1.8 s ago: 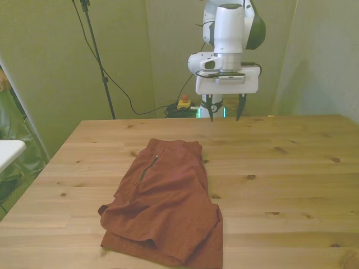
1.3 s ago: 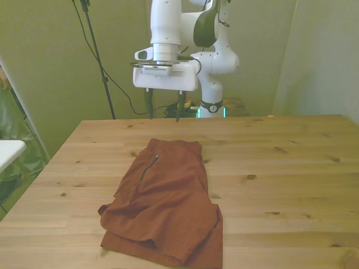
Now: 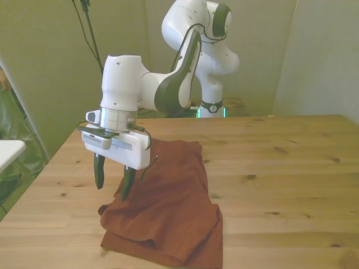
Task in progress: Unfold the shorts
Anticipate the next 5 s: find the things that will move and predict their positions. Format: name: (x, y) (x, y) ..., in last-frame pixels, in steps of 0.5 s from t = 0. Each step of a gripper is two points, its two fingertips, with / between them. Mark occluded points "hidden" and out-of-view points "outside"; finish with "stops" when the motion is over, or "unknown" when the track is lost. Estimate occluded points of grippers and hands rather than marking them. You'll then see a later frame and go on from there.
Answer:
rust-red shorts: (168, 206) (168, 206) (168, 206) (169, 206) (170, 206) (171, 206) (175, 209) (184, 208) (200, 213) (208, 218) (207, 220)
robot gripper: (99, 189)/(123, 201) (108, 195)/(130, 206) (114, 200)/(131, 207) (121, 195)/(132, 199) (129, 185)/(136, 187) (137, 174)/(141, 175) (209, 166)/(213, 166) (255, 170)/(260, 169) (294, 195)/(300, 194) (311, 216)/(317, 215) (306, 221)/(315, 222)

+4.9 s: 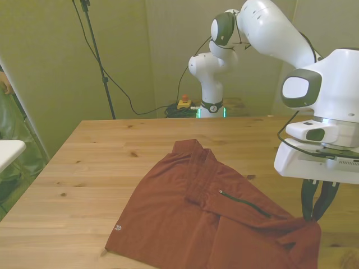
robot gripper: (308, 222)/(313, 222) (295, 215)/(318, 217) (266, 190)/(300, 192) (232, 180)/(265, 176) (203, 185)/(235, 177) (174, 189)/(206, 178) (177, 205)/(208, 191) (188, 207)/(218, 193) (200, 203)/(220, 192) (204, 200)/(214, 194) (238, 180)/(242, 178)

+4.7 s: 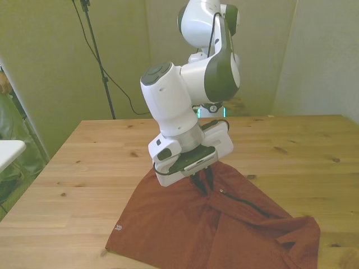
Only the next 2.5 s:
rust-red shorts: (208, 219) (215, 214) (223, 211) stops
robot gripper: (206, 196)/(212, 192) (258, 170)/(263, 168) (277, 167)/(280, 165) (280, 168)/(283, 165) (280, 167)/(285, 161) (279, 165)/(287, 156)

